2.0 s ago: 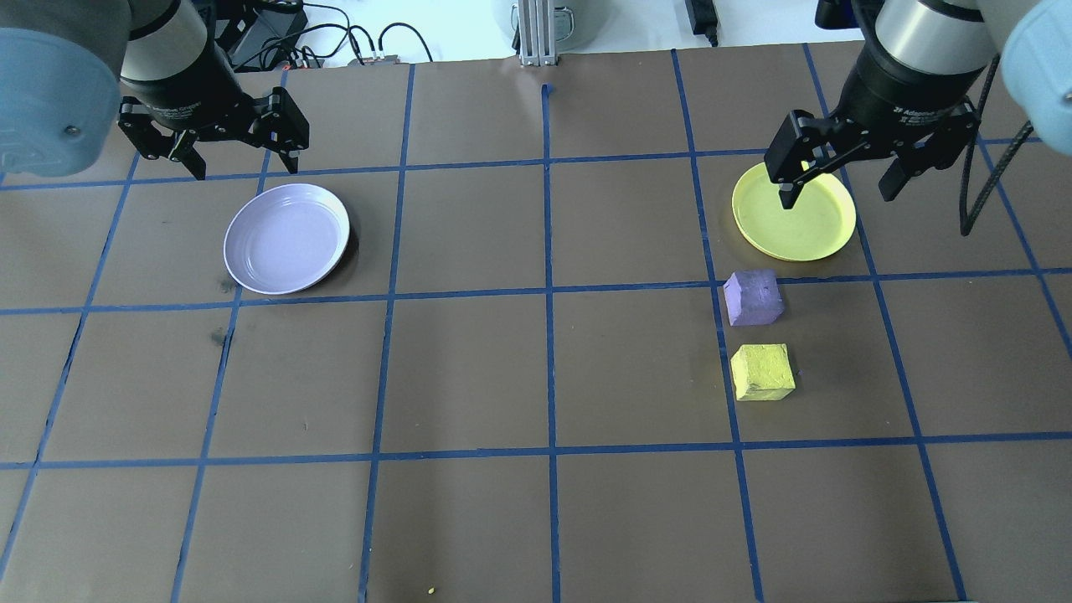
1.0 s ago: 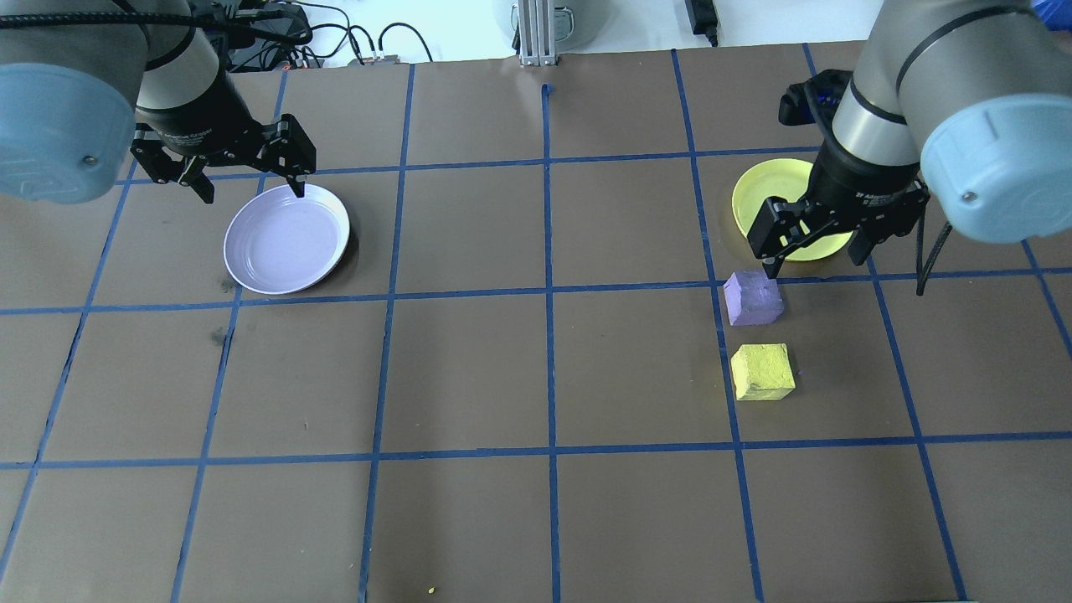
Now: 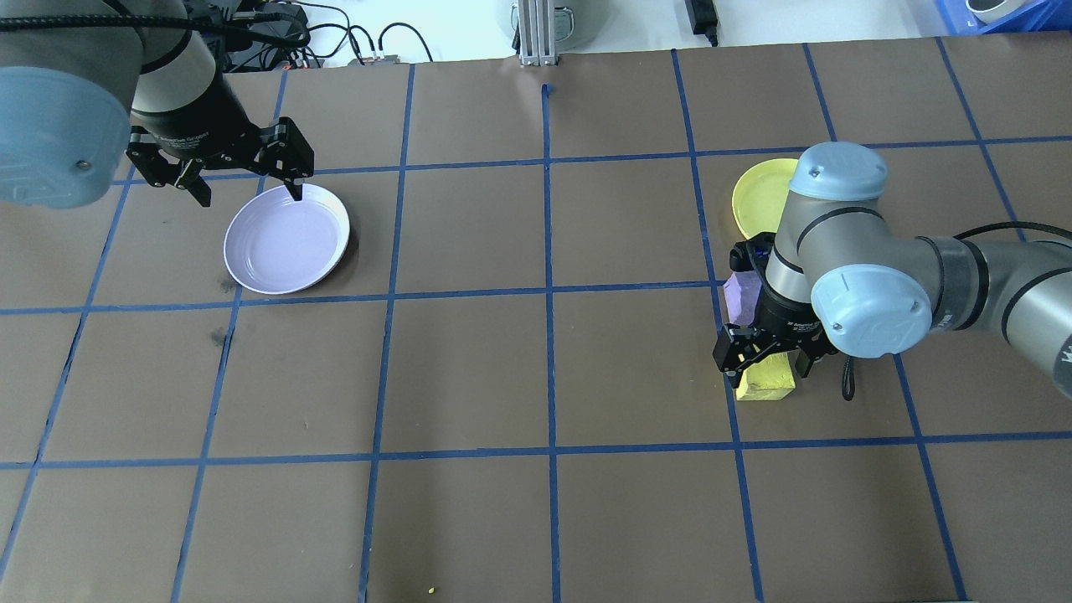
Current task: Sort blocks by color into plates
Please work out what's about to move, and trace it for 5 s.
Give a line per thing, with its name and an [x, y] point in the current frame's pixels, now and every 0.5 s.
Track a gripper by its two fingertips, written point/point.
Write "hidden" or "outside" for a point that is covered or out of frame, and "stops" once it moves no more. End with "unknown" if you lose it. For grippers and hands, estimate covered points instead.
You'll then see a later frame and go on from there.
yellow block: [762, 372] [764, 373] [774, 347] [805, 283] [814, 222] [816, 215] [817, 216] hidden hidden hidden hidden
right gripper: [734, 385]/[802, 375] [742, 386]/[794, 376] [762, 362]/[804, 352] [795, 295]/[840, 285] [803, 232]/[844, 222] [792, 215]/[849, 201] [768, 242]/[835, 232] [748, 286]/[814, 281] [744, 295]/[809, 289] [728, 299]/[786, 294] [730, 301]/[772, 291]

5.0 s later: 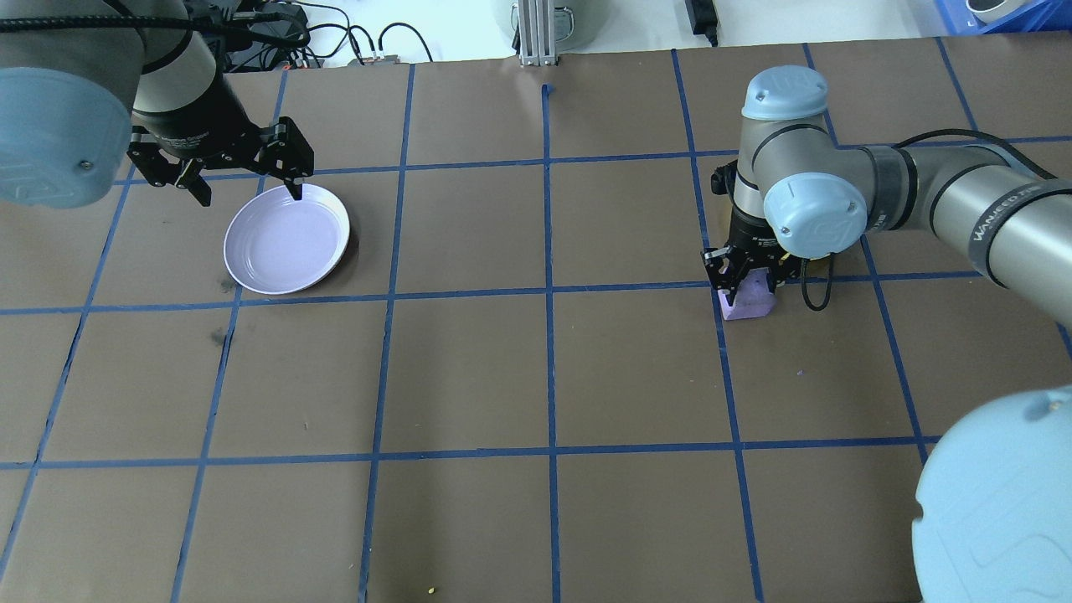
purple block: [745, 293] [613, 302] [490, 327] [466, 345] stops
left gripper: [206, 206]/[300, 199] [206, 206]/[298, 199] [208, 208]/[300, 201] [211, 208]/[301, 201] [214, 202]/[303, 204] [329, 234]/[402, 249] [387, 277]/[453, 300] [404, 316]/[466, 340] [419, 325]/[477, 348] [427, 328]/[484, 350] [444, 337]/[481, 353]
right gripper: [730, 301]/[772, 291] [593, 304]/[637, 304] [468, 323]/[509, 332] [443, 322]/[505, 336] [471, 290]/[542, 303] [614, 270]/[699, 278] [681, 313]/[767, 314] [733, 316]/[823, 313] [772, 268]/[870, 261] [778, 261]/[881, 257] [774, 275]/[879, 276]

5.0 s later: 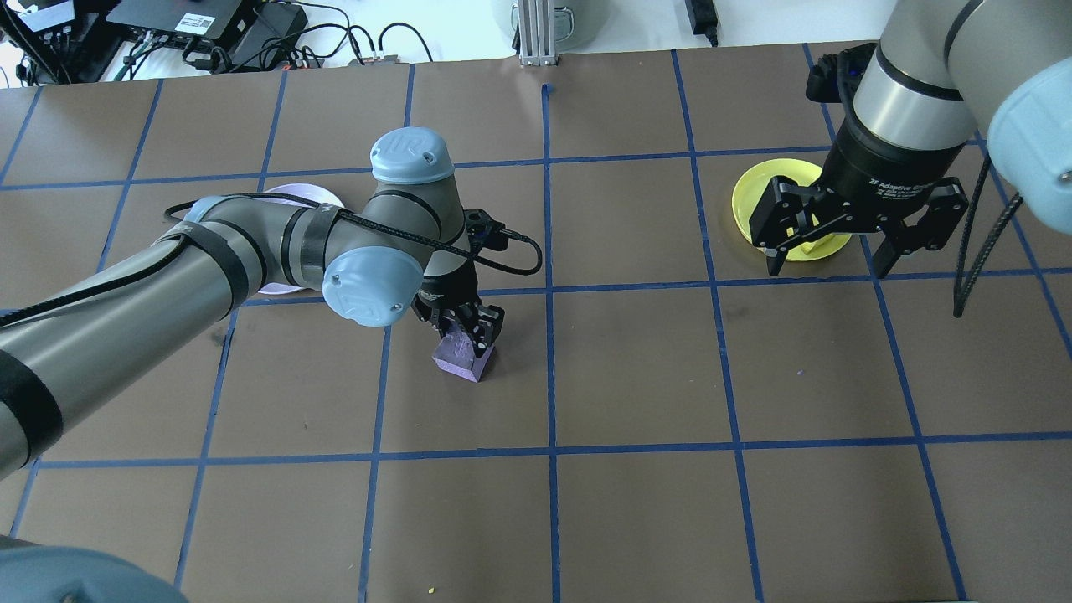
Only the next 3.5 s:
purple block: [464, 352] [452, 348] [371, 272] [319, 232] [286, 221] [276, 224] [285, 227] [286, 228]
left gripper: [444, 337]/[481, 353] [432, 332]/[471, 350] [348, 255]/[388, 269] [295, 217]/[338, 229] [261, 206]/[303, 217] [251, 212]/[291, 221] [236, 217]/[299, 217] [207, 221]/[278, 218]

